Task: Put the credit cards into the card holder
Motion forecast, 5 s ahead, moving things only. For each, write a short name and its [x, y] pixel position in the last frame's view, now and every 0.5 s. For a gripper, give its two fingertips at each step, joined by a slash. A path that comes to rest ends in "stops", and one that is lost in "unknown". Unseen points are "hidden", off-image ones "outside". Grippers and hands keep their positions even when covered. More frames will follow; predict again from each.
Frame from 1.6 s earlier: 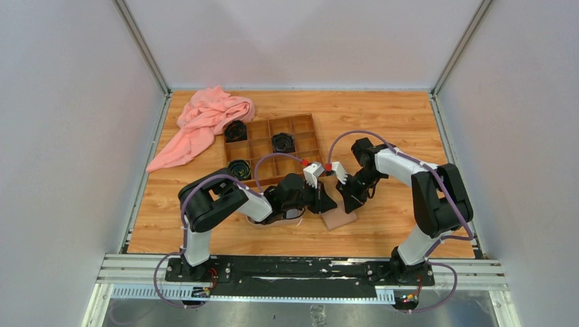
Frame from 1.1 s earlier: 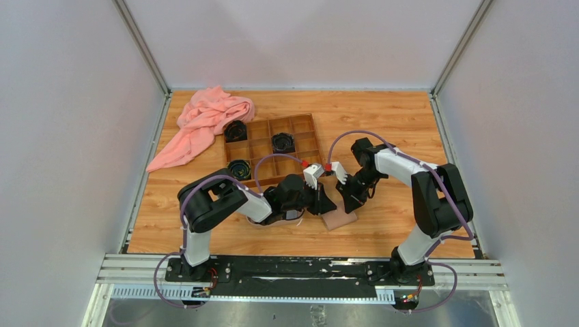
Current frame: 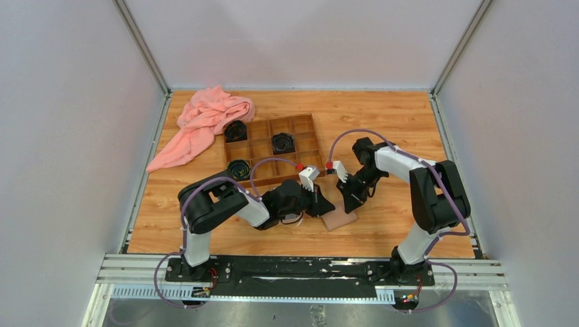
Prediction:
robot's left gripper: [335, 208]/[335, 208] [336, 209]/[336, 209] [336, 210]/[336, 210] [337, 211]/[337, 211] [337, 213]/[337, 213] [337, 215]/[337, 215] [337, 216]/[338, 217] [337, 216]/[340, 220] [337, 216]/[343, 222] stops

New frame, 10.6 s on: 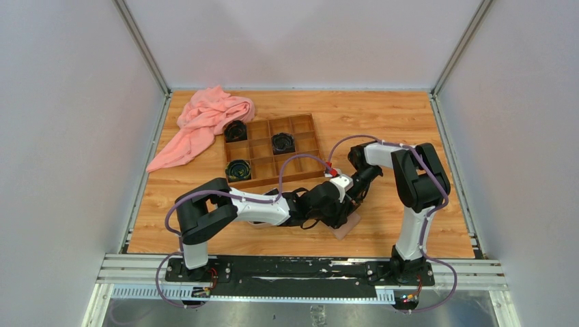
robot's right gripper: [339, 221]/[339, 221] [341, 221]/[341, 221] [343, 223]/[343, 223] [342, 222]/[342, 222] [345, 203]/[345, 203] [352, 181]/[355, 175] [346, 200]/[351, 191] [340, 215]/[346, 200] [339, 216]/[344, 203] [339, 213]/[343, 206] [341, 212]/[347, 202]

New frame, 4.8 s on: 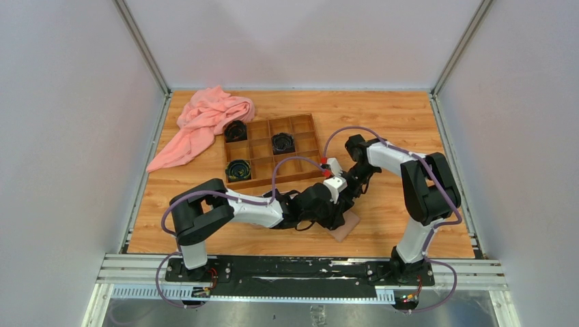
robot's left gripper: [337, 218]/[344, 222] [337, 218]/[344, 223] [335, 219]/[343, 224] [336, 219]/[343, 225] [336, 219]/[343, 224] [336, 219]/[343, 224] [336, 219]/[343, 224] [336, 219]/[343, 224] [334, 215]/[341, 220] [328, 218]/[330, 219] [332, 216]/[334, 217]
robot's right gripper: [338, 214]/[343, 206] [345, 205]/[350, 196] [342, 207]/[344, 203] [340, 216]/[340, 215] [338, 219]/[339, 219] stops

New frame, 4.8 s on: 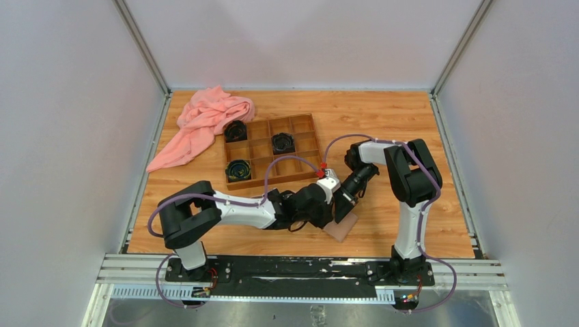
robot's left gripper: [330, 217]/[333, 218] [333, 217]/[335, 218] [333, 216]/[335, 218] [334, 216]/[336, 218] [334, 216]/[336, 218] [334, 216]/[336, 218] [336, 217]/[339, 219] [338, 218]/[340, 219] stops
robot's right gripper: [336, 222]/[336, 221] [336, 222]/[336, 221] [337, 221]/[337, 221] [339, 215]/[339, 215] [339, 214]/[339, 214] [340, 216]/[340, 215] [340, 216]/[340, 216] [339, 216]/[340, 216] [340, 216]/[340, 216] [344, 210]/[344, 210] [357, 204]/[357, 203]

